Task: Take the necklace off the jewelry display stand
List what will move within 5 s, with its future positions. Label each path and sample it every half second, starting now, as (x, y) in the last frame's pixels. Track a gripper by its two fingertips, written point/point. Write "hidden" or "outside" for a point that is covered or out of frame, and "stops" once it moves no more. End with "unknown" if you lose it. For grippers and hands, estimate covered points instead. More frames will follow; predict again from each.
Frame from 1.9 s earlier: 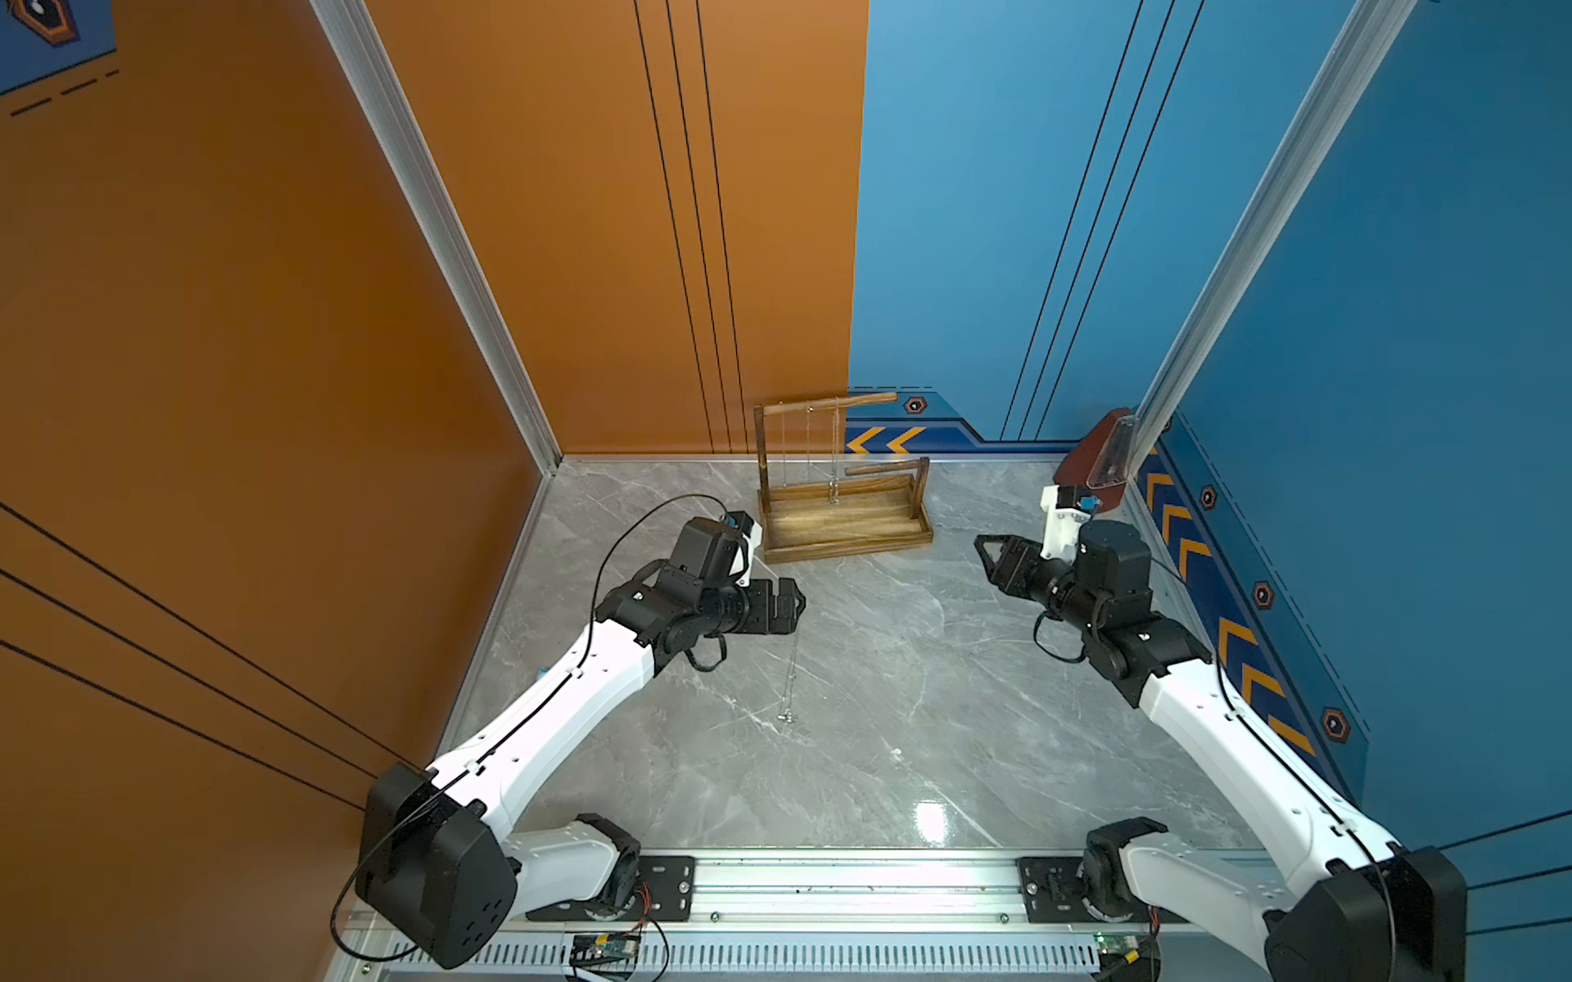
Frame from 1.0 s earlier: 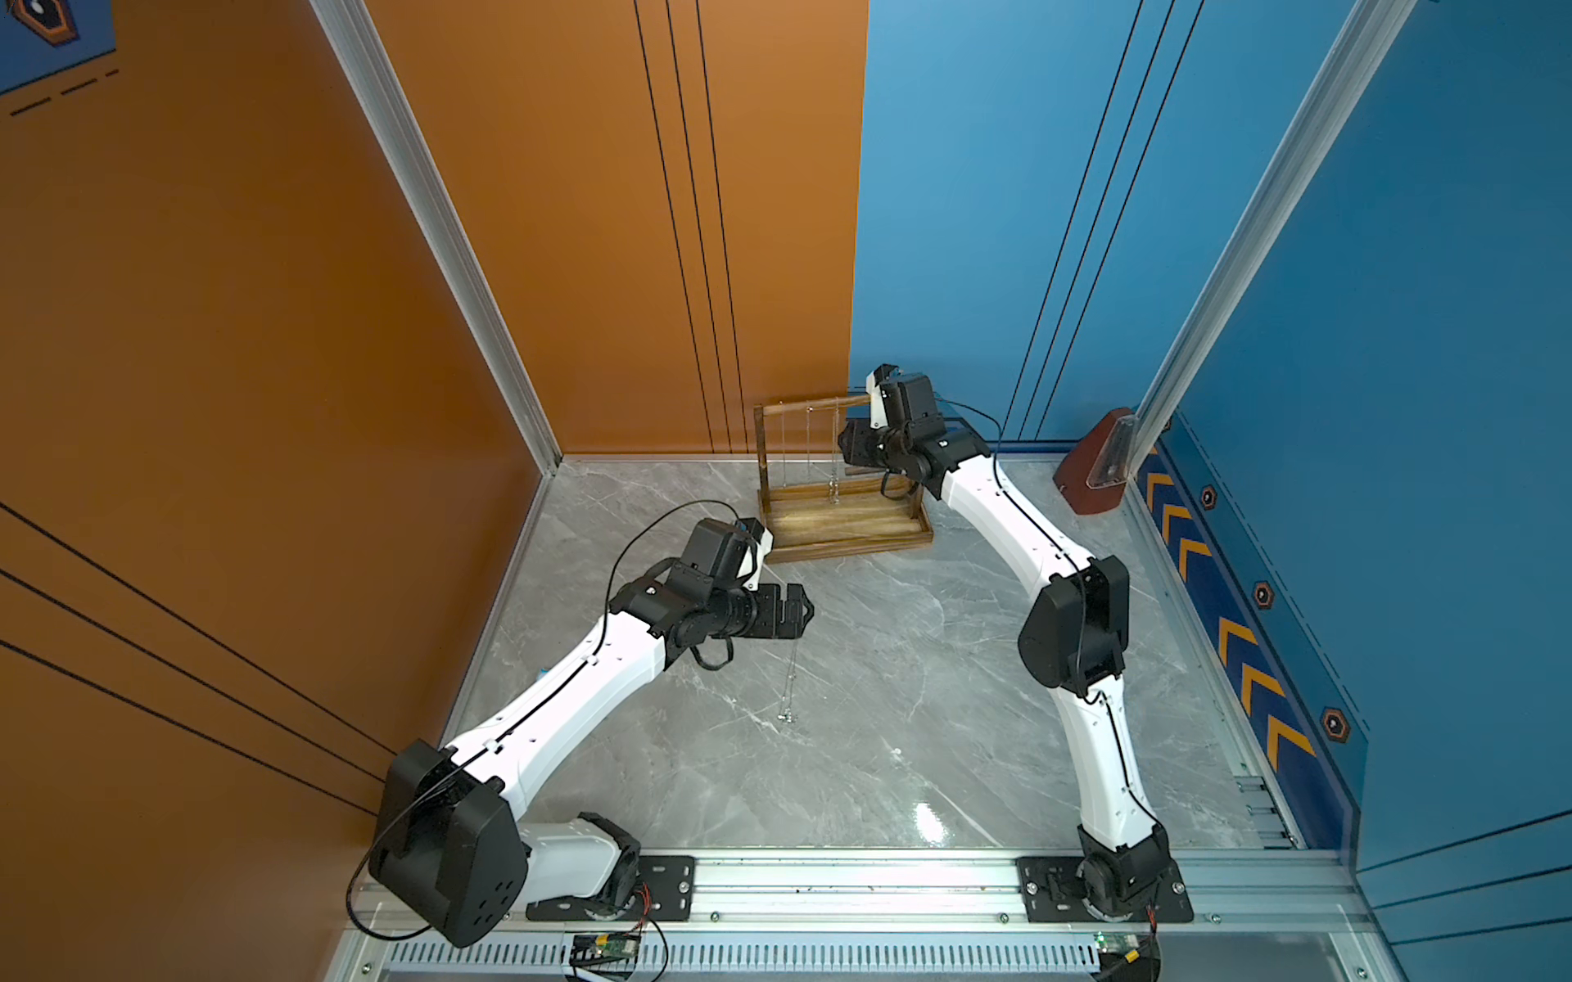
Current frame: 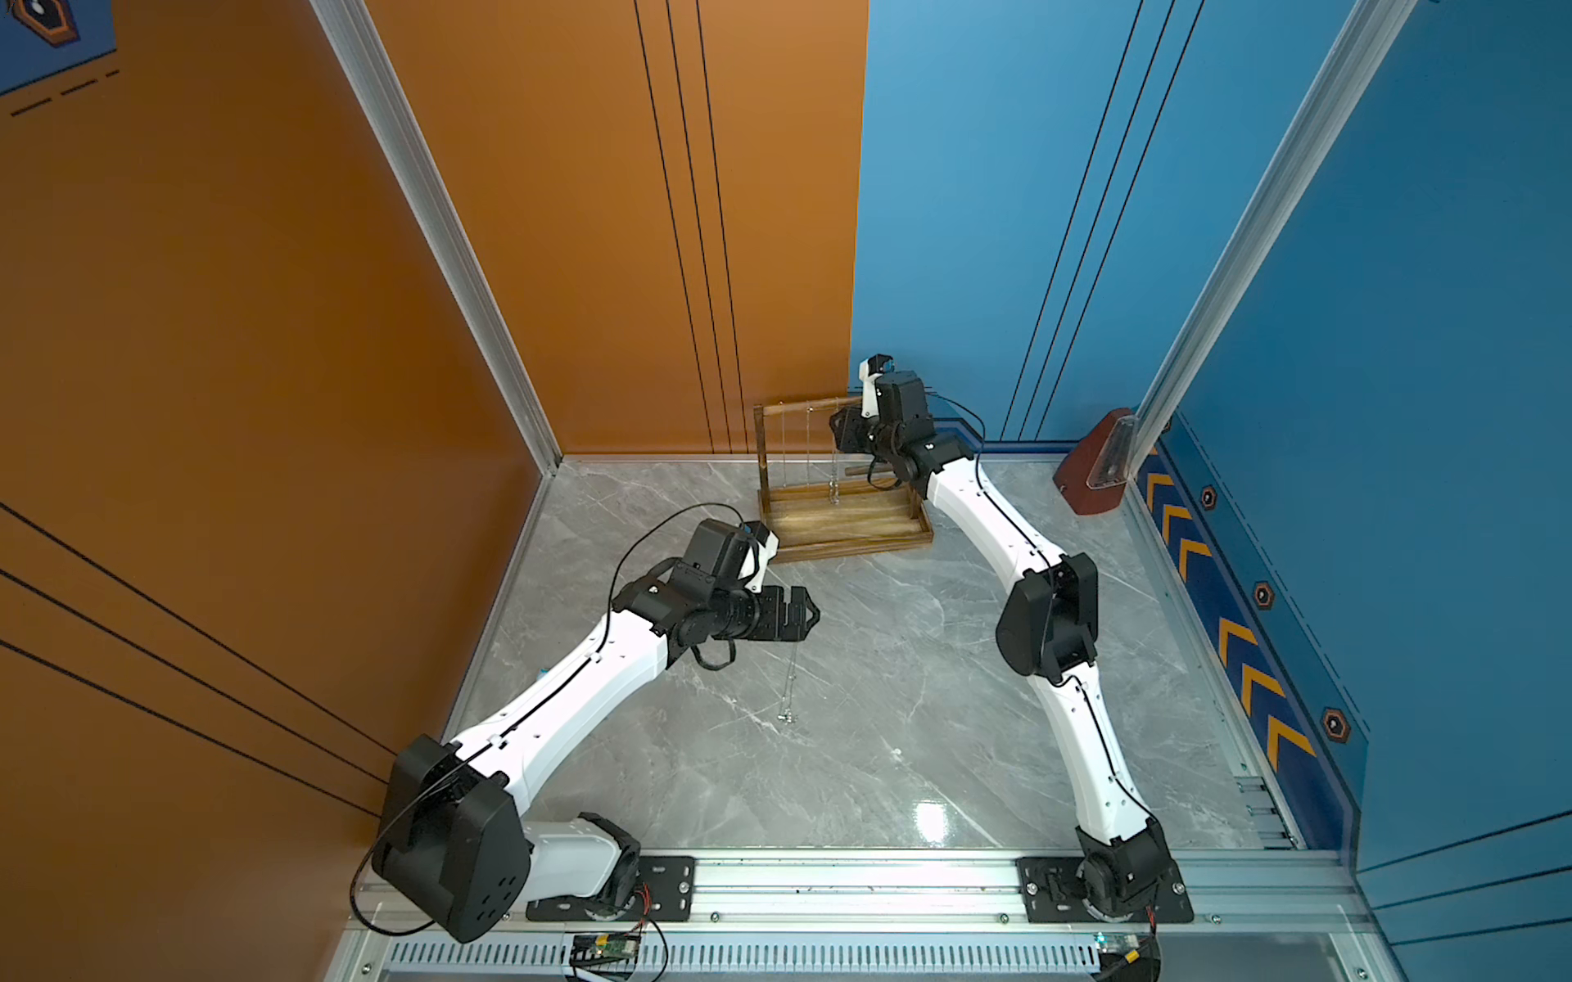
thin silver pendant necklace: (835, 457) (835, 457) (838, 459) (845, 458) (853, 457) (864, 455) (879, 452) (897, 445) (913, 436) (929, 420) (955, 412)
robot's right gripper: (832, 418)/(847, 420) (832, 415)/(845, 417) (839, 409)/(845, 410) (842, 407)/(845, 408) (860, 411)/(861, 411) (874, 405)/(876, 406) (890, 390)/(892, 390) (904, 384)/(906, 384) (924, 362)/(925, 362) (947, 324)/(948, 325) (976, 312)/(978, 313)

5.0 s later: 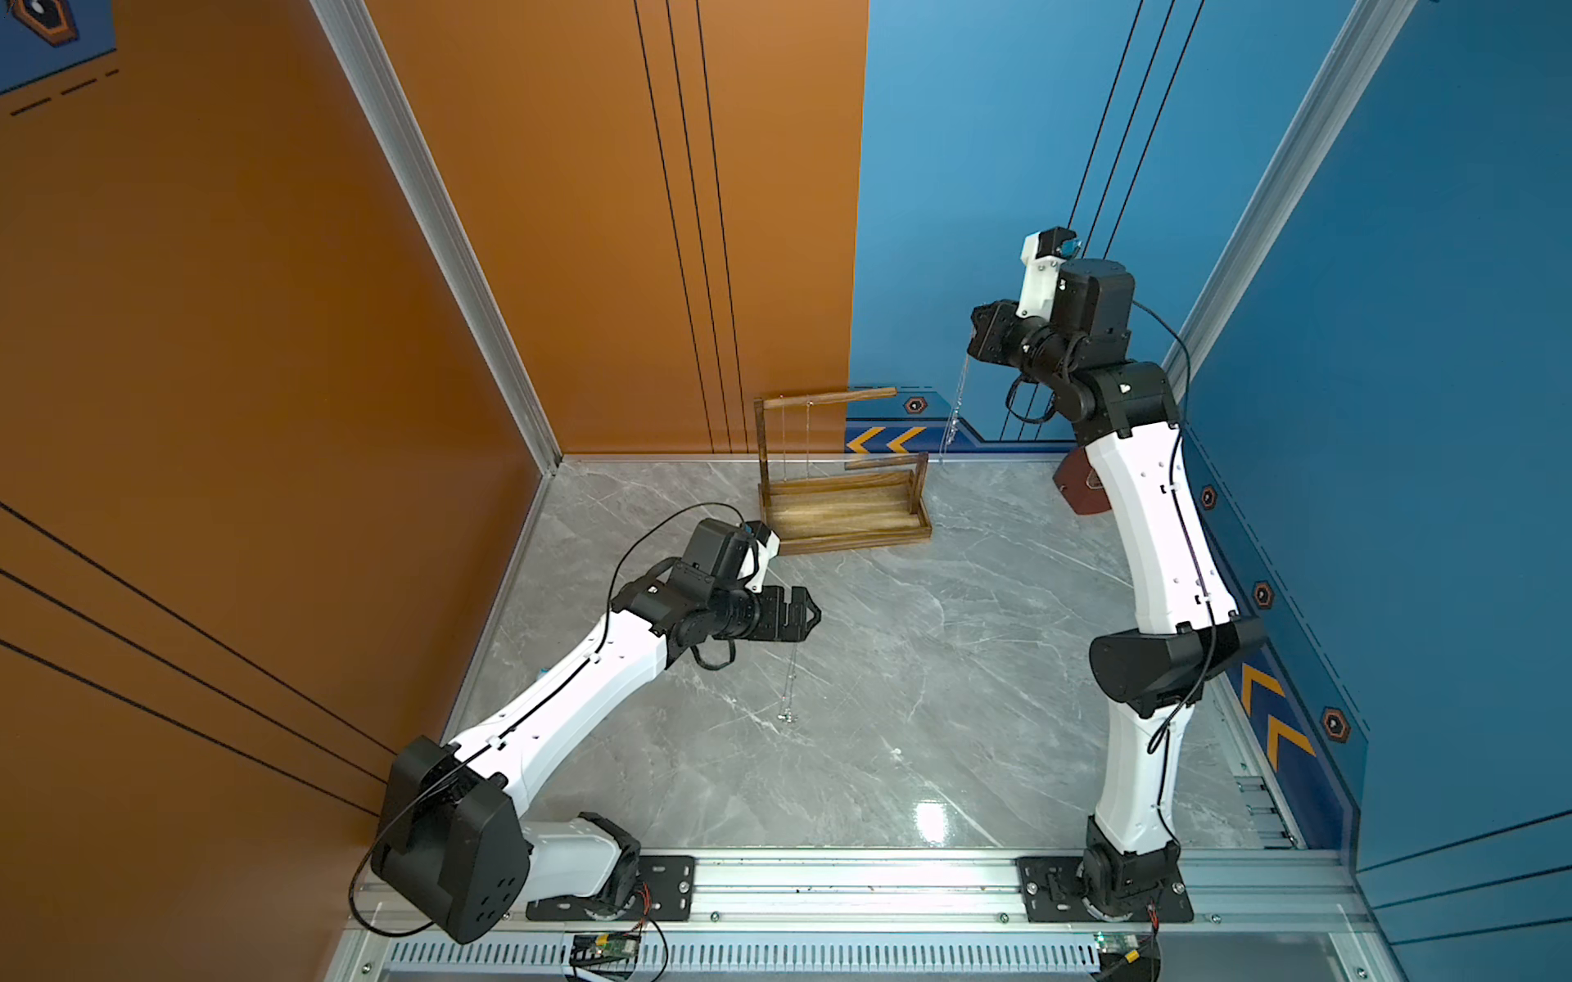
thin silver pendant necklace: (955, 412) (959, 442) (940, 498) (938, 543) (942, 555) (935, 559) (924, 563) stops
robot's left gripper: (764, 616)/(819, 617) (765, 597)/(818, 609) (784, 579)/(831, 607) (856, 580)/(888, 618) (903, 544)/(934, 580) (931, 529)/(956, 561) (946, 543)/(962, 566) (916, 521)/(944, 549) (914, 521)/(945, 551) (924, 546)/(941, 565) (935, 560)/(942, 570)
robot's right gripper: (976, 312)/(978, 313) (985, 344)/(987, 345) (953, 420)/(954, 420) (955, 468)/(957, 468) (949, 484)/(951, 483) (939, 490)/(941, 490) (929, 494)/(930, 493) stops

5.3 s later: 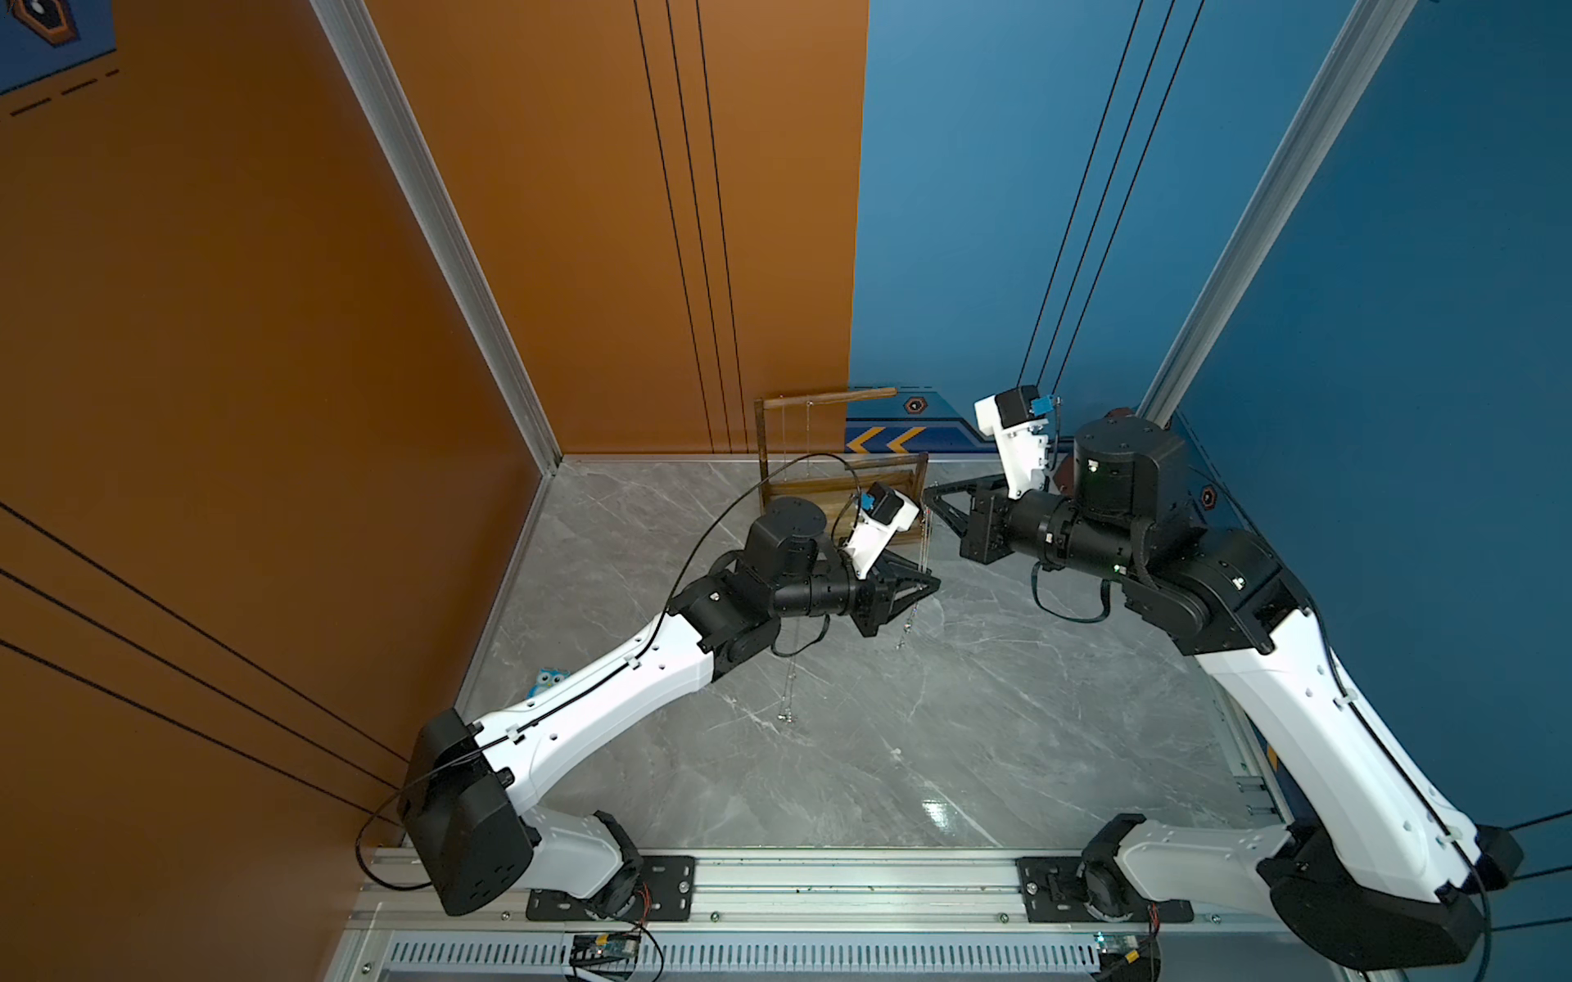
thin silver pendant necklace: (916, 572) (922, 574) (924, 576) (922, 586) (911, 613) (894, 660) (869, 697) (854, 686) (851, 670) (851, 658) (849, 652)
robot's left gripper: (930, 576)/(938, 586) (929, 588)/(938, 598) (932, 592)/(936, 596) (935, 604)/(938, 607) (913, 631)/(916, 633) (897, 676)/(900, 678) (877, 719)/(880, 722) (852, 710)/(856, 712) (841, 693)/(844, 694) (848, 674)/(852, 675) (829, 676)/(854, 681)
robot's right gripper: (924, 496)/(926, 495) (925, 495)/(926, 495) (926, 494)/(928, 494) (925, 505)/(926, 505) (917, 539)/(919, 539) (908, 591)/(910, 590) (879, 643)/(880, 642) (862, 631)/(864, 630) (861, 617)/(862, 616) (863, 597)/(865, 596) (859, 579)/(860, 579)

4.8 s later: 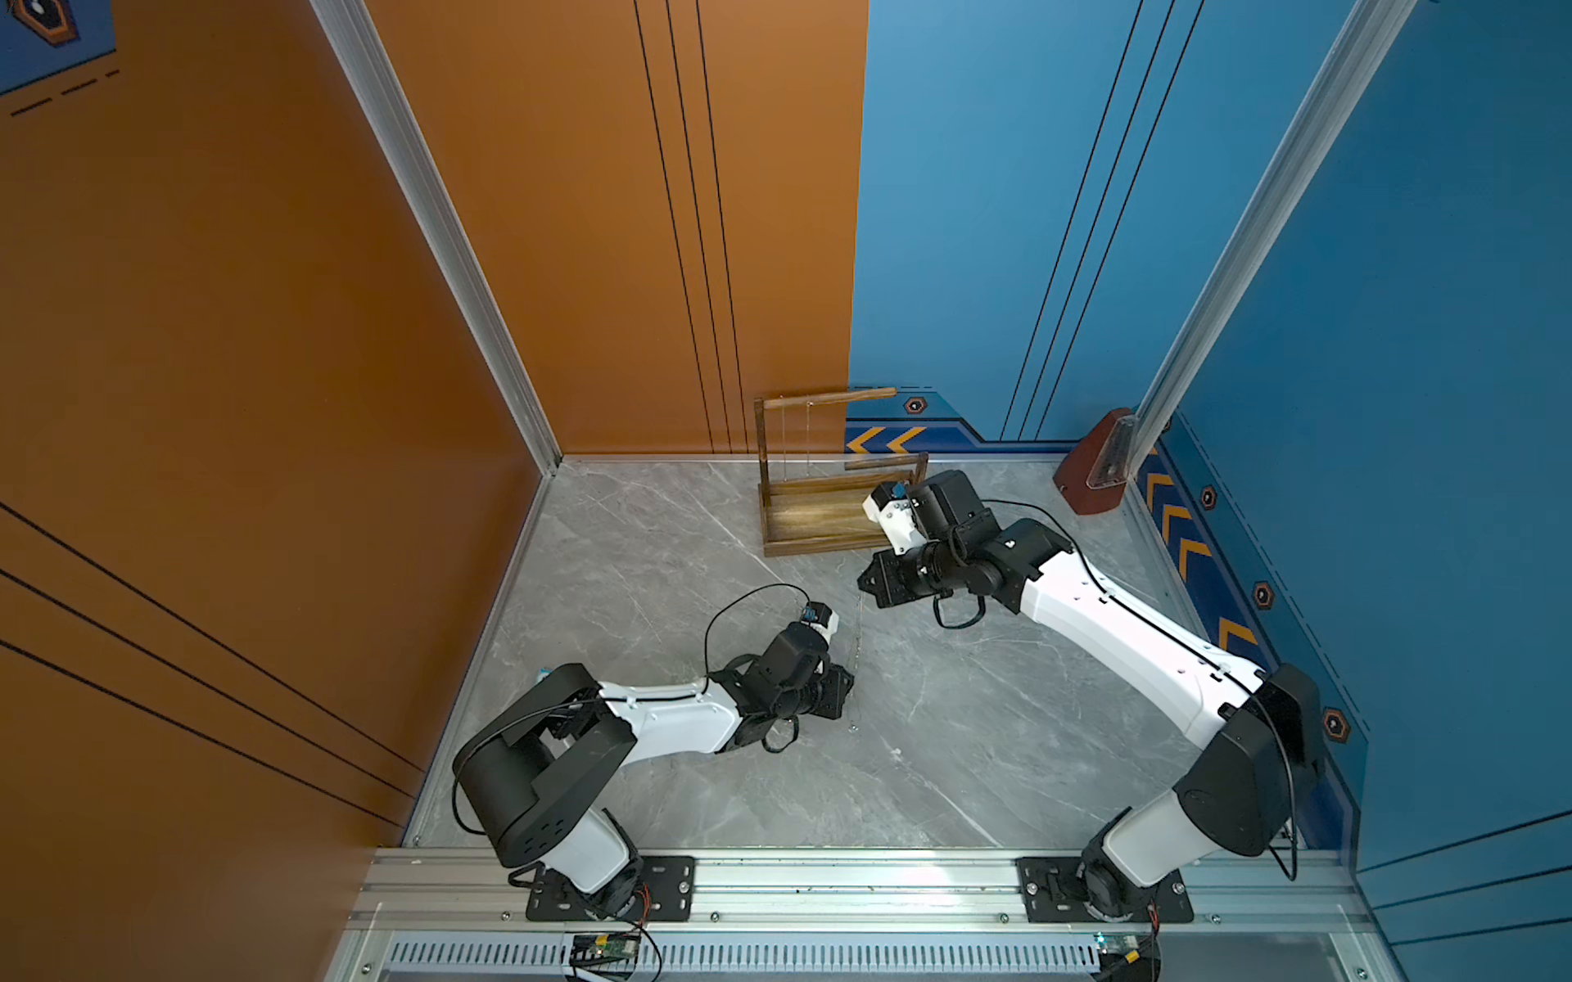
robot's left gripper: (836, 678)/(852, 681) (822, 678)/(850, 684) (801, 662)/(831, 668) (781, 654)/(812, 658) (783, 663)/(814, 667) (800, 672)/(828, 679) (820, 696)/(844, 704) (830, 696)/(853, 703) stops
robot's right gripper: (860, 583)/(862, 583) (857, 579)/(859, 579) (848, 587)/(849, 586) (849, 623)/(850, 622) (852, 631)/(854, 631) (856, 618)/(857, 618) (858, 613)/(859, 613) (856, 607)/(858, 607) (856, 604)/(858, 603) stops

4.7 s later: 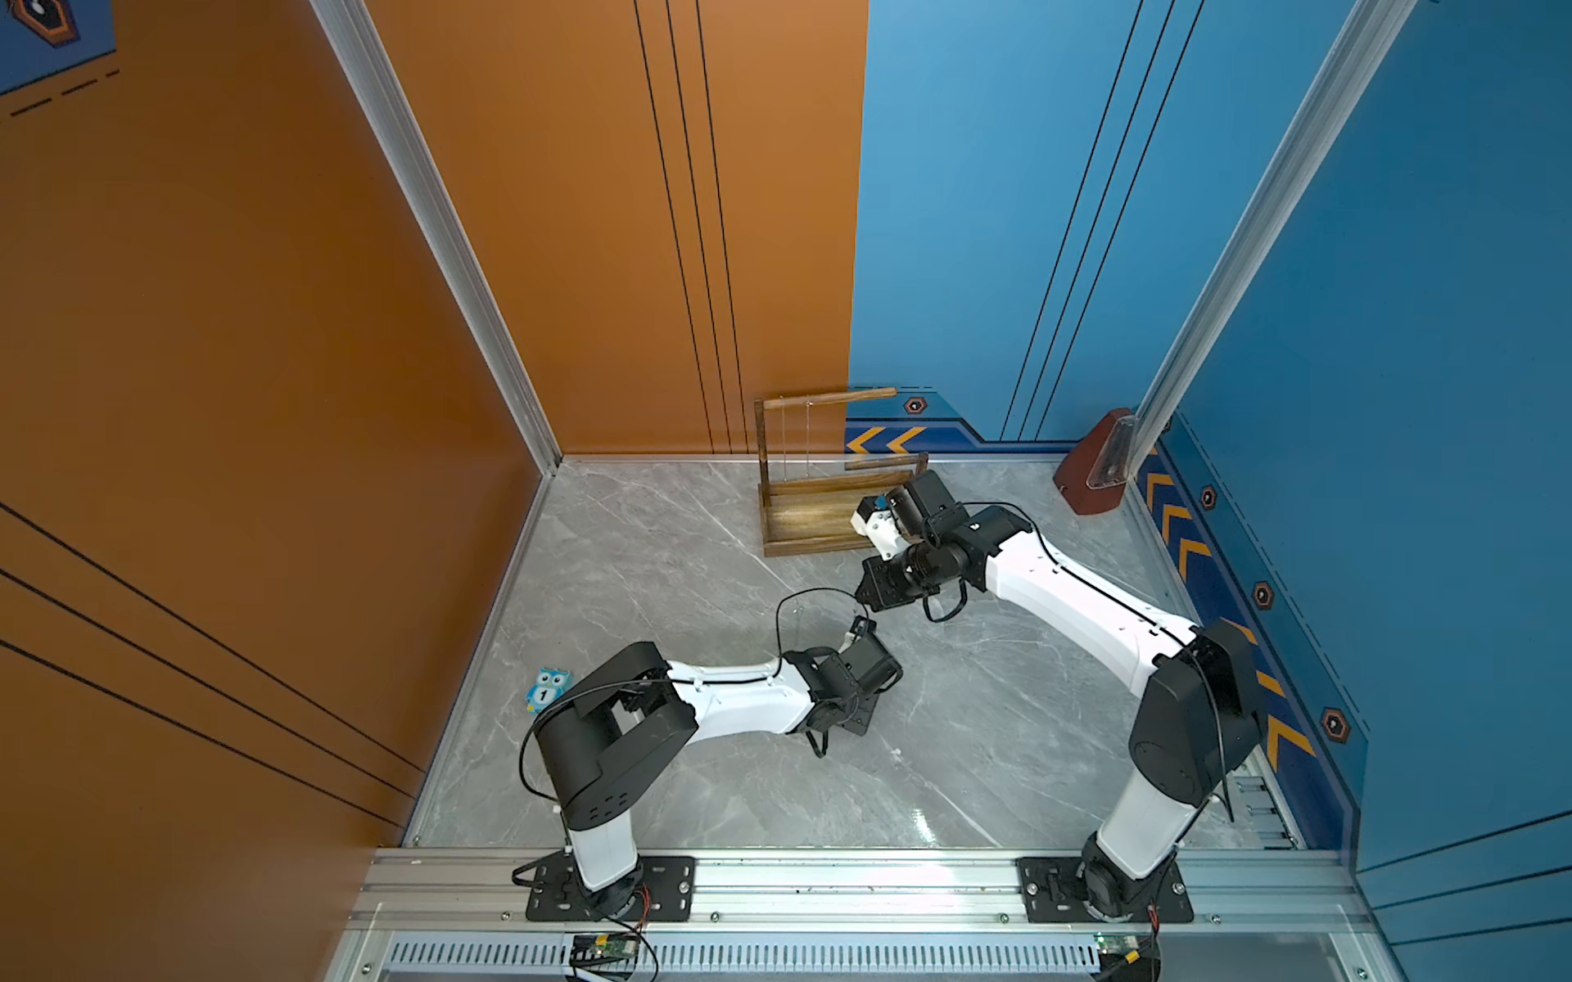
robot's left gripper: (841, 696)/(854, 702) (834, 704)/(846, 710) (824, 710)/(836, 715) (818, 715)/(830, 719) (818, 716)/(831, 721) (821, 715)/(838, 722) (818, 717)/(840, 724) (811, 717)/(843, 728) (810, 704)/(845, 715) (796, 656)/(858, 670) (772, 631)/(833, 635)
robot's right gripper: (858, 597)/(859, 597) (852, 597)/(853, 597) (844, 589)/(845, 589) (852, 589)/(853, 589) (849, 587)/(850, 587) (845, 588)/(847, 588) (841, 585)/(848, 586) (839, 583)/(846, 584) (831, 567)/(840, 569) (900, 525)/(914, 530) (1020, 566)/(1043, 579)

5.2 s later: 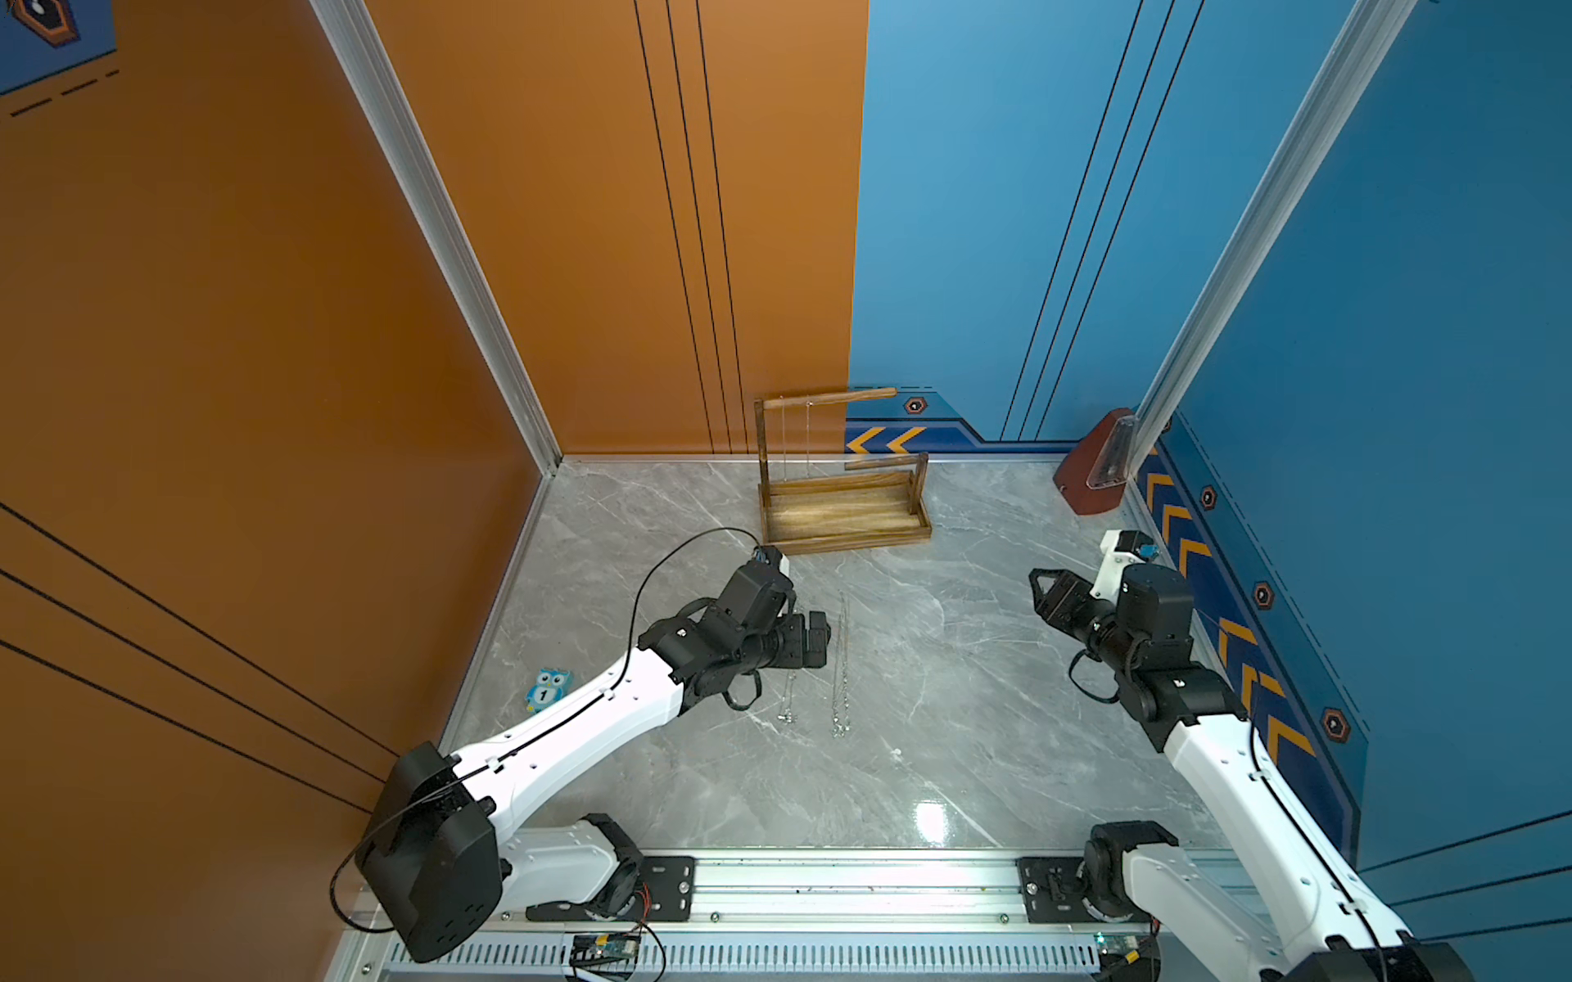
robot's left gripper: (767, 630)/(827, 632) (721, 578)/(780, 571) (697, 599)/(757, 589) (712, 604)/(771, 594) (717, 607)/(775, 596) stops
robot's right gripper: (1032, 573)/(1055, 586) (999, 583)/(1020, 589) (909, 539)/(927, 539) (843, 454)/(861, 457) (813, 423)/(829, 428) (805, 403)/(820, 407) stops

